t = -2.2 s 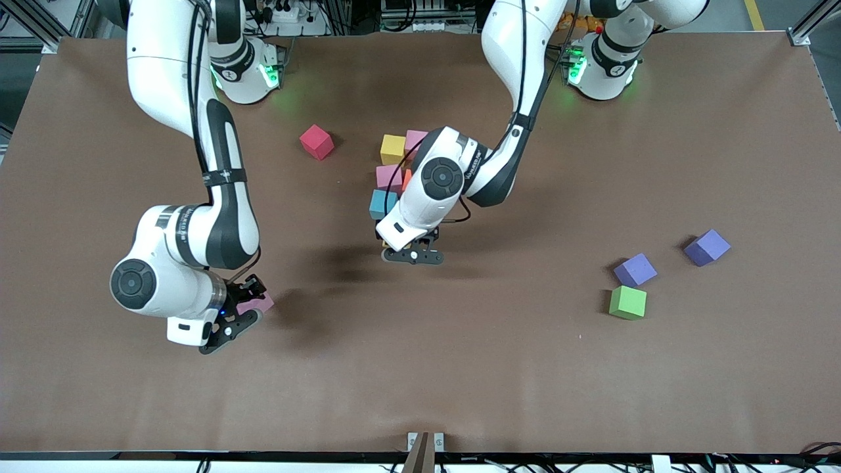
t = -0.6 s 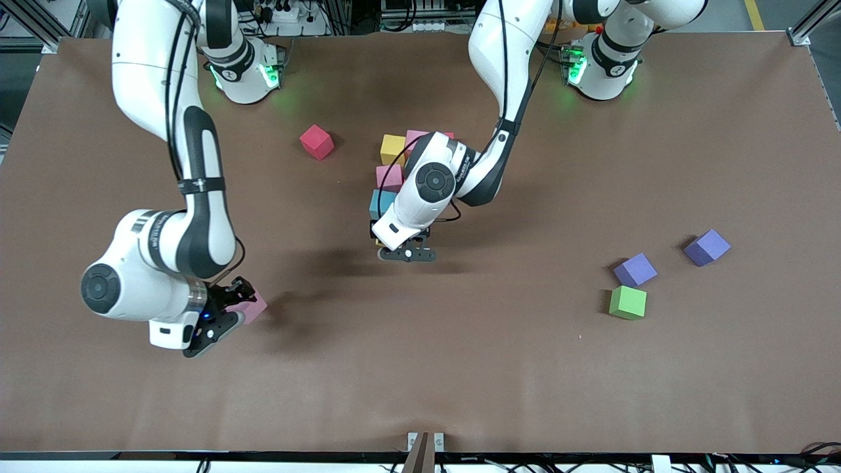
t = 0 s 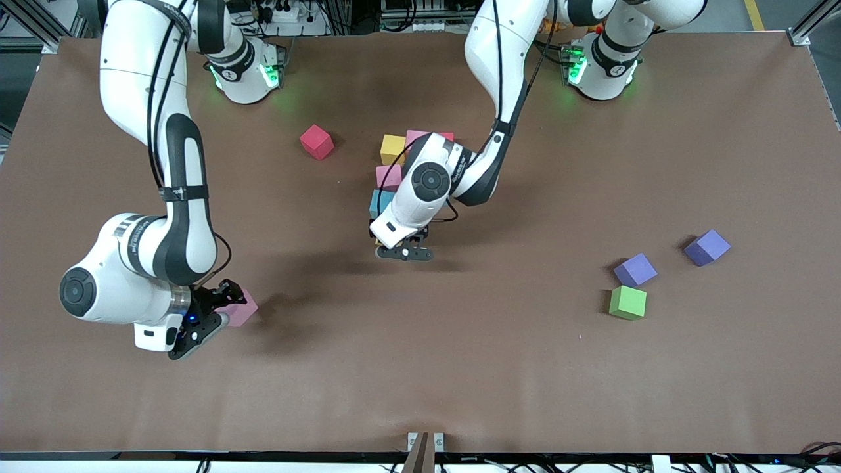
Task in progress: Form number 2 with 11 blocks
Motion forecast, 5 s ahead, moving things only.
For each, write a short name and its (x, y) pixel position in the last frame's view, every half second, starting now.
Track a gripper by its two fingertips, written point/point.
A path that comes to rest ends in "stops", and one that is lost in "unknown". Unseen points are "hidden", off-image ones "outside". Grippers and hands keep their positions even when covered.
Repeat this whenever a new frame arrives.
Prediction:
pink block: (240, 307) (240, 307) (238, 307) (238, 307) (238, 307) (238, 307) (244, 307) (252, 306) (264, 303) (319, 281) (373, 260)
robot's left gripper: (380, 240)/(401, 241) (379, 239)/(400, 241) (378, 237)/(399, 240) (378, 237)/(399, 240) (372, 232)/(403, 236) (370, 233)/(403, 237) (358, 227)/(391, 230) (349, 219)/(385, 224) (380, 221)/(422, 228) (482, 227)/(528, 228) (579, 234)/(628, 238)
robot's right gripper: (225, 316)/(243, 301) (225, 315)/(243, 300) (223, 315)/(241, 301) (223, 315)/(241, 301) (223, 315)/(241, 301) (223, 315)/(241, 301) (223, 315)/(241, 301) (224, 315)/(242, 301) (250, 313)/(267, 296) (318, 293)/(331, 274) (365, 276)/(373, 254)

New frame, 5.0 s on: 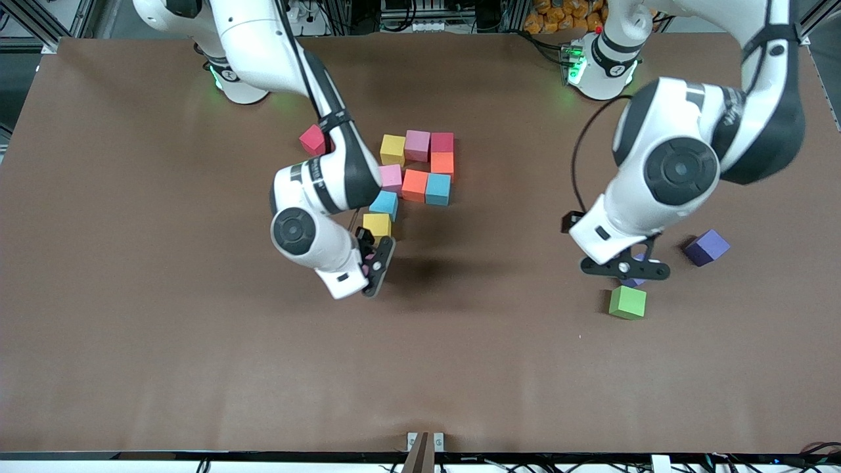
pink block: (372, 260) (383, 252) (395, 244) (402, 238) (401, 234) stops
green block: (628, 302) (628, 302) (628, 302) (628, 302) (628, 302) (628, 302) (628, 302) (628, 302) (628, 303) (628, 307) (577, 296)
robot's left gripper: (575, 233)/(624, 236) (606, 253)/(651, 261) (595, 260)/(636, 271) (614, 269)/(652, 283) (613, 281)/(651, 294) (617, 284)/(655, 296) (619, 288)/(657, 299) (616, 289)/(653, 301) (617, 295)/(654, 307) (627, 302)/(649, 310) (587, 299)/(608, 304)
robot's right gripper: (363, 277)/(371, 255) (402, 258)/(405, 236) (412, 250)/(413, 229) (401, 243)/(403, 223) (398, 239)/(400, 220) (399, 236)/(403, 217) (398, 238)/(403, 219) (397, 239)/(402, 221) (396, 243)/(405, 214) (392, 239)/(403, 208) (342, 245)/(360, 211)

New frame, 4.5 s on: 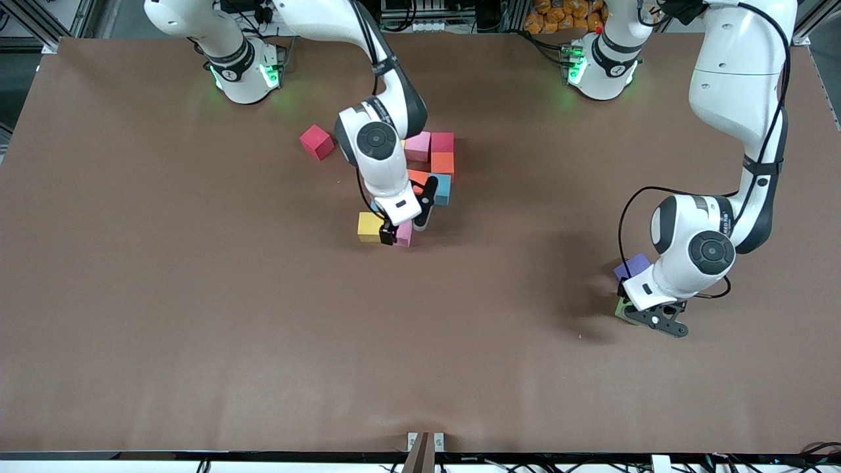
green block: (632, 307) (580, 297) (533, 282) (493, 260) (453, 238) (439, 235) (432, 236) stops
robot's left gripper: (627, 302)/(650, 310) (592, 300)/(613, 305) (517, 281)/(534, 277) (470, 261)/(484, 250) (437, 236)/(447, 221) (436, 239)/(443, 223) (428, 240)/(434, 224) (427, 239)/(432, 222) (426, 238)/(429, 221) stops
robot's right gripper: (393, 239)/(403, 209) (349, 243)/(366, 210) (259, 265)/(288, 234) (174, 271)/(205, 248) (121, 245)/(161, 232) (121, 227)/(163, 220) stops

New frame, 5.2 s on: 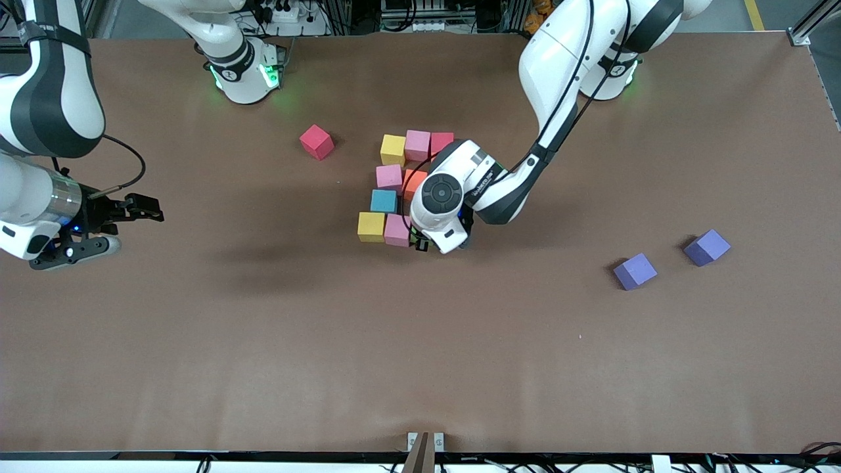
robot's left gripper: (420, 237)/(422, 220) (420, 237)/(422, 220) (423, 240)/(425, 223) (425, 243)/(427, 226) (427, 247)/(430, 221) (426, 246)/(430, 220) (426, 245)/(429, 219) (425, 244)/(429, 216) (425, 244)/(431, 216) (441, 256)/(458, 229) (510, 258)/(541, 240)

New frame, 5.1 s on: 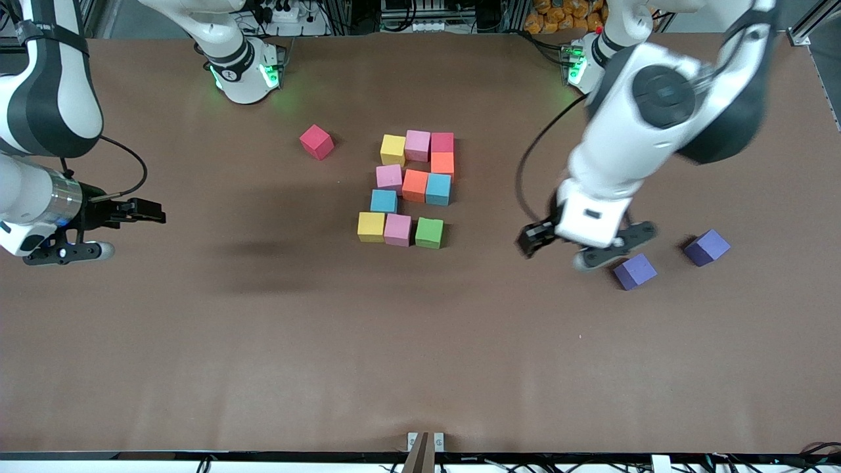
robot's left gripper: (525, 255)/(558, 239) (628, 215)/(669, 206) (693, 177)/(737, 167) (708, 155)/(756, 149) (712, 137)/(762, 134) (706, 138)/(756, 136) (707, 139)/(756, 137) (705, 145)/(754, 143) (707, 145)/(756, 143) (709, 144)/(758, 141) (716, 145)/(765, 142)
robot's right gripper: (121, 224)/(163, 219) (123, 219)/(165, 216) (112, 214)/(156, 210) (98, 208)/(143, 205) (87, 209)/(133, 206) (78, 209)/(124, 207) (81, 209)/(127, 206) (79, 209)/(125, 207) (72, 209)/(119, 207) (29, 182)/(81, 178) (2, 162)/(54, 158)

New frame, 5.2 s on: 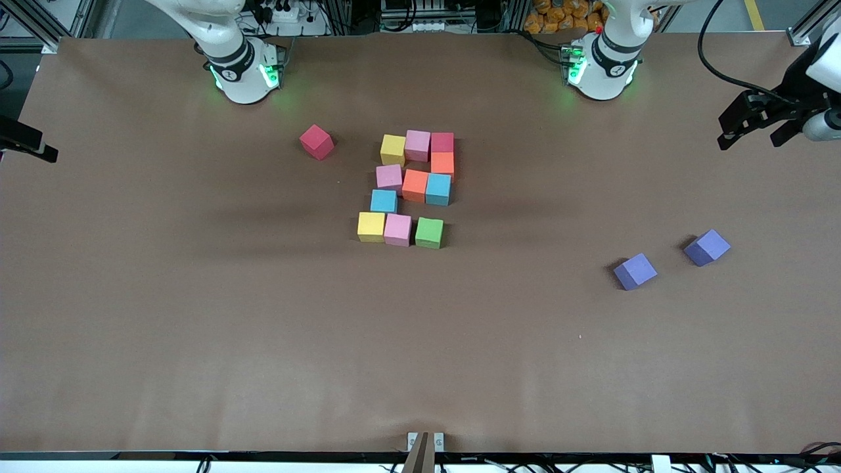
robot's left gripper: (722, 146)/(770, 142) (728, 148)/(777, 144) (736, 150)/(784, 145) (727, 161)/(774, 155) (730, 161)/(777, 155) (722, 162)/(769, 157) (709, 166)/(755, 162) stops
robot's right gripper: (5, 160)/(57, 158) (3, 159)/(55, 158) outside/(52, 157) outside/(47, 143) outside/(51, 136) outside/(51, 141) (44, 159)/(96, 159) (84, 170)/(134, 172) (85, 176)/(134, 180) (86, 177)/(135, 183) (75, 179)/(122, 183)

